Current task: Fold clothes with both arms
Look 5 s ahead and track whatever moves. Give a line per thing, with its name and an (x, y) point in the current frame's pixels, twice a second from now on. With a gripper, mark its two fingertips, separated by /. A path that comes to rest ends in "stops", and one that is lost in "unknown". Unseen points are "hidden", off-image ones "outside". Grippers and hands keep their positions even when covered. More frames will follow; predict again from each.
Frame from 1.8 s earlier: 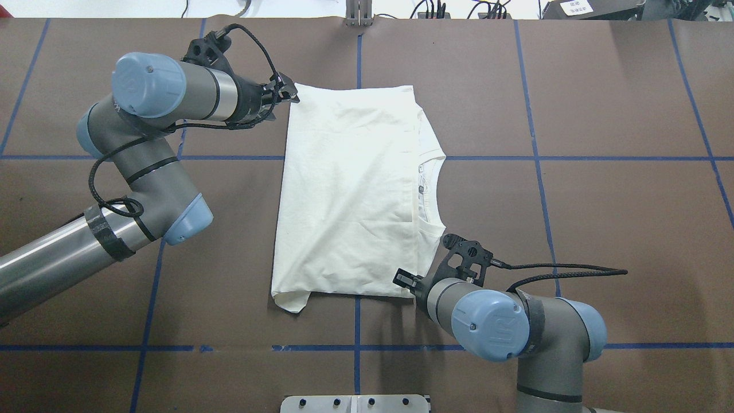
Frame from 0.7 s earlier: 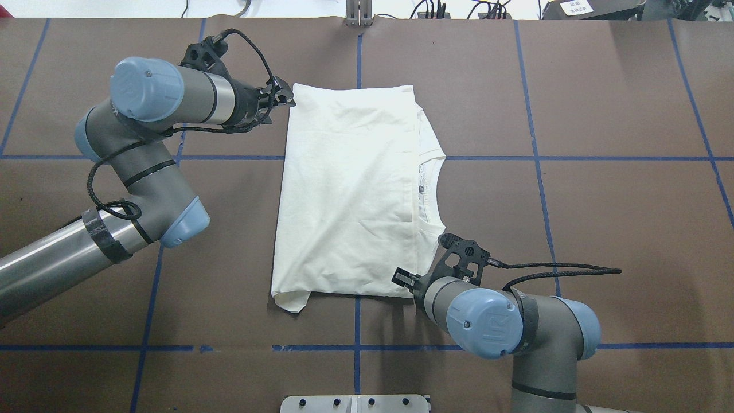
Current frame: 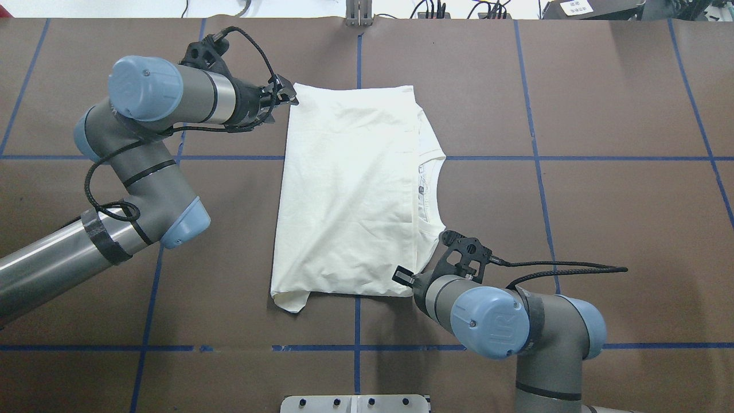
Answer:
white T-shirt: (357, 193) (364, 199) (366, 201) (366, 201) (366, 202) (366, 204) (383, 245) (398, 267) (403, 250) (411, 238) (415, 232)
robot's left gripper: (275, 120)/(297, 103) (309, 205)/(333, 188) (283, 276)/(307, 260) (284, 307)/(305, 293) (285, 313)/(298, 304) (292, 309)/(294, 308) (293, 323)/(295, 321) (299, 324)/(301, 322) (321, 238)/(323, 236) (343, 191)/(345, 190) (357, 174)/(359, 173)
robot's right gripper: (412, 280)/(414, 280) (424, 279)/(426, 280) (429, 280)/(431, 281) (429, 280)/(431, 280) (429, 280)/(431, 280) (429, 280)/(431, 281) (430, 337)/(432, 338) (457, 330)/(459, 331) (467, 281)/(468, 282) (466, 233)/(468, 233) (467, 203)/(469, 203)

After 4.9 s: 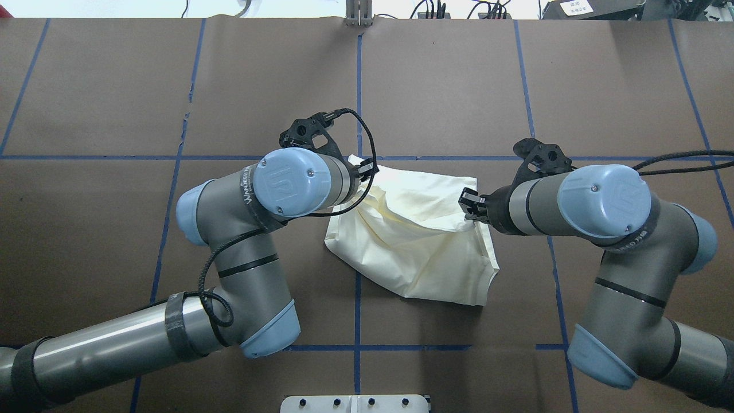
white T-shirt: (415, 233) (416, 222) (416, 211) stops
robot's left gripper: (357, 176)/(359, 175) (339, 148)/(351, 143) (313, 166)/(320, 164) (340, 216)/(340, 216) (353, 234)/(353, 234) (355, 267)/(355, 267) (361, 271)/(361, 271) (364, 239)/(364, 239) (367, 230)/(367, 230) (356, 230)/(356, 230) (352, 234)/(353, 234)
robot's right gripper: (468, 205)/(470, 205) (464, 183)/(466, 183) (464, 174)/(466, 174) stops

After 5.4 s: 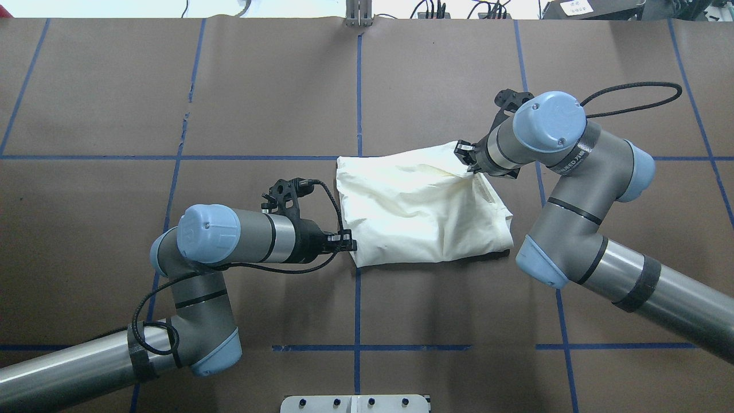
white T-shirt: (422, 205) (423, 205) (423, 205) (423, 205) (423, 205) (423, 205) (419, 209) (411, 215) stops
robot's left gripper: (355, 245)/(355, 245) (347, 259)/(351, 258) (341, 264)/(358, 260) (350, 263)/(367, 259) (356, 261)/(370, 258) (362, 259)/(363, 259) (353, 264)/(353, 263) (341, 271)/(342, 271) (341, 268)/(349, 267) (322, 224)/(341, 219) (331, 201)/(345, 195)
robot's right gripper: (471, 169)/(473, 169) (470, 166)/(471, 167) (469, 166)/(470, 166) (468, 166)/(470, 166) (469, 166)/(470, 166) (469, 166)/(471, 167) (471, 166)/(473, 166) (474, 165)/(475, 166) (461, 161)/(473, 166) (456, 156)/(475, 164) (485, 156)/(504, 166)

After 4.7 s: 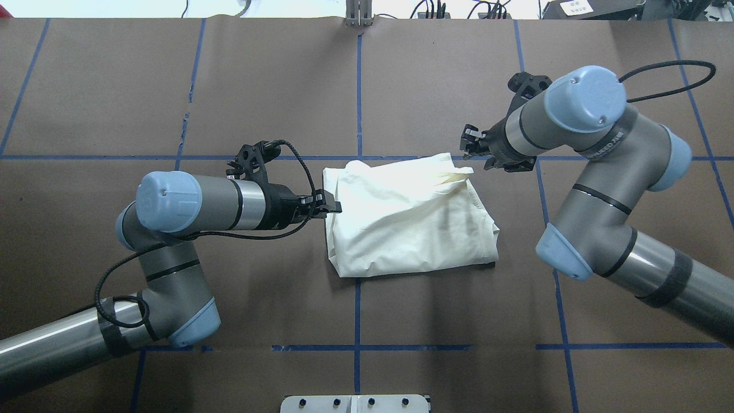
robot's left gripper: (326, 213)/(340, 208) (333, 195)/(346, 189) (335, 186)/(347, 181) (339, 184)/(348, 180) (345, 176)/(346, 176) (333, 174)/(333, 174) (324, 172)/(325, 172) (309, 163)/(315, 160) (228, 149)/(249, 144) (88, 117)/(110, 121) outside
robot's right gripper: (465, 156)/(484, 165) (489, 157)/(508, 166) (490, 157)/(509, 167) (490, 157)/(509, 167) (491, 158)/(509, 168) (490, 158)/(509, 168) (490, 159)/(509, 168) (488, 158)/(507, 167) (506, 149)/(526, 159) (604, 120)/(647, 131) outside

